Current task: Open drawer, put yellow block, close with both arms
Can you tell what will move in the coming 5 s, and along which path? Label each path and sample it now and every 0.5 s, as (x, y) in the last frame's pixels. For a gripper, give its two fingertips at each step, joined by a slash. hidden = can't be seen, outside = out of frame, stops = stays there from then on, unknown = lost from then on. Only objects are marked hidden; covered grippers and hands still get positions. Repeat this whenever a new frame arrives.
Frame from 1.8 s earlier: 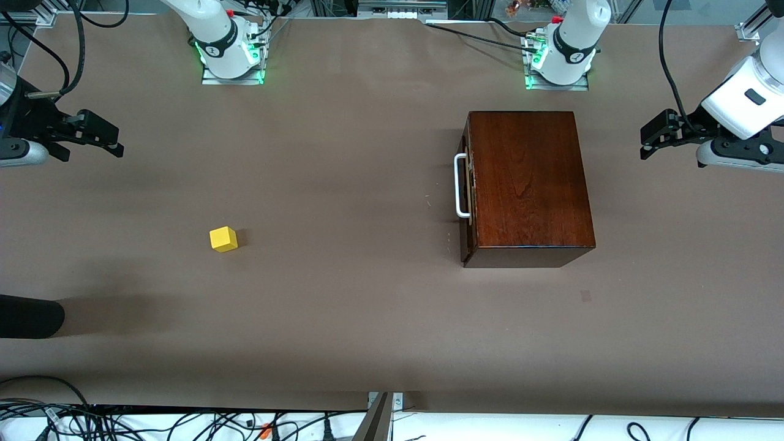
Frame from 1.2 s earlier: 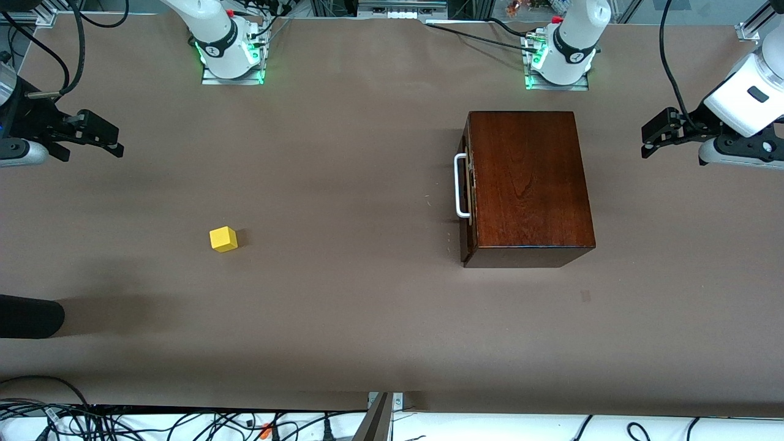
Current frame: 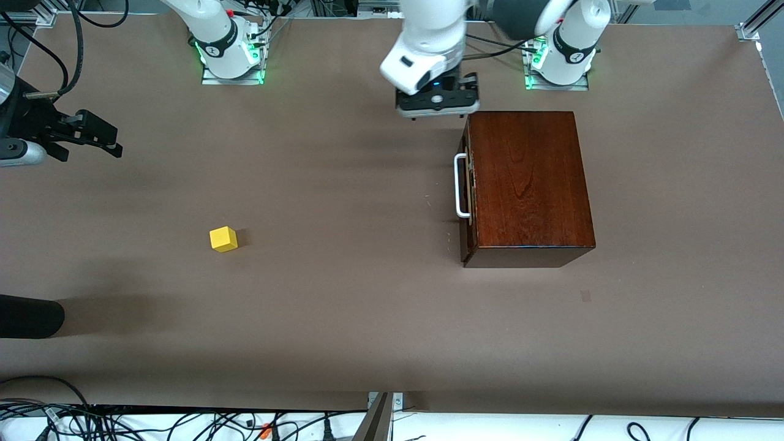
wooden drawer with white handle: (517, 187) (517, 187) (517, 187) (517, 187) (517, 187) (515, 187) (508, 187) (494, 187) (480, 187) (468, 187) (454, 187)
robot's left gripper: (415, 116)/(458, 114) (414, 149)/(454, 146) (418, 170)/(454, 169) (425, 185)/(459, 184) (427, 190)/(461, 188) (425, 192)/(458, 189) (416, 190)/(449, 187) (402, 188)/(436, 185) (388, 187)/(421, 183) (377, 187)/(410, 183) (360, 185)/(394, 182)
robot's right gripper: (69, 157)/(118, 153) (69, 157)/(118, 153) (68, 157)/(118, 153) (67, 156)/(116, 153) (67, 157)/(116, 153) (68, 157)/(117, 153) (70, 157)/(119, 153) (71, 157)/(121, 153) (71, 157)/(121, 153) (82, 174)/(130, 170) (144, 219)/(185, 211)

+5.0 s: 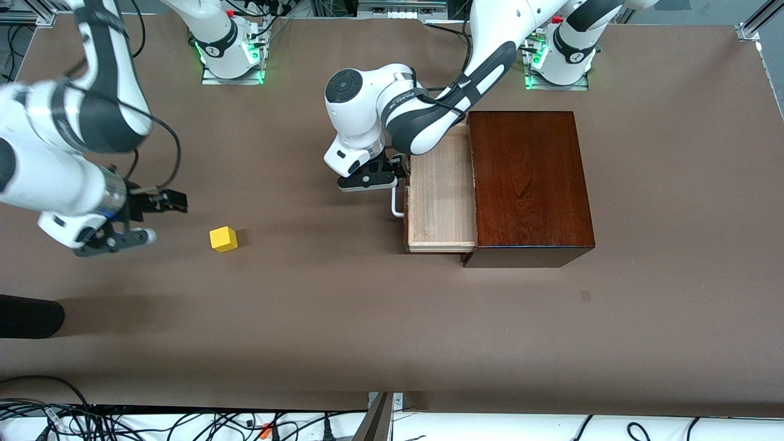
yellow block: (223, 239) (223, 239) (223, 239) (223, 239) (224, 239) (230, 240) (261, 209) (360, 164) (412, 150) (427, 162) (426, 173)
robot's left gripper: (361, 186)/(395, 182) (364, 175)/(401, 170) (450, 173)/(495, 168) (531, 207)/(575, 201) (597, 195)/(643, 195) (640, 150)/(690, 151) (641, 141)/(691, 144) (647, 143)/(698, 145) (645, 143)/(697, 145) stops
robot's right gripper: (142, 217)/(182, 209) (174, 231)/(209, 224) (200, 241)/(232, 233) (203, 243)/(234, 235) (210, 241)/(231, 235) (215, 244)/(233, 238) (240, 215)/(260, 203) (351, 166)/(365, 147) (411, 155)/(420, 136) (423, 168)/(429, 150) (425, 181)/(429, 164)

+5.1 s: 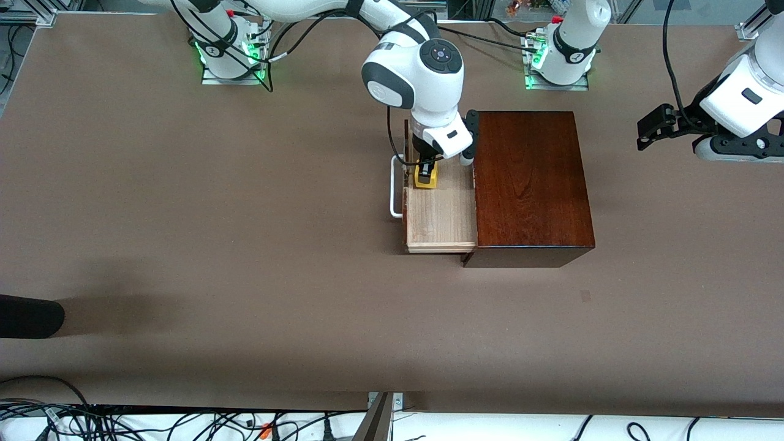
robot's left gripper: (640, 145)/(692, 147) (641, 145)/(693, 147) (640, 145)/(692, 147) (640, 146)/(691, 148) (627, 145)/(679, 150) (555, 131)/(605, 145) (473, 92)/(515, 116) (403, 96)/(430, 127) (389, 122)/(397, 156) (390, 152)/(388, 184) (395, 162)/(391, 194)
robot's right gripper: (424, 182)/(427, 165) (421, 185)/(423, 167) (417, 190)/(421, 160) (385, 179)/(401, 146) (233, 180)/(275, 147) (148, 181)/(198, 161) (95, 163)/(143, 155) (84, 168)/(134, 161) stops

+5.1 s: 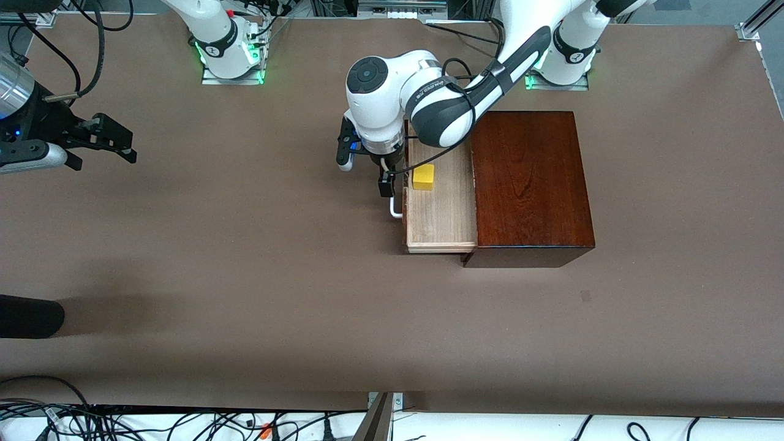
yellow block: (423, 176) (423, 177) (427, 178) (451, 178) hidden hidden hidden hidden hidden hidden hidden
wooden drawer with white handle: (453, 187) (454, 188) (458, 189) (481, 189) (511, 189) stops
robot's left gripper: (395, 162)/(391, 193) (399, 166)/(396, 197) (405, 168)/(404, 199) (428, 170)/(430, 202) (460, 173)/(465, 207) (467, 176)/(473, 210) (458, 177)/(471, 209) (459, 154)/(492, 183) (542, 159)/(591, 181) (623, 147)/(676, 158) (636, 152)/(688, 159)

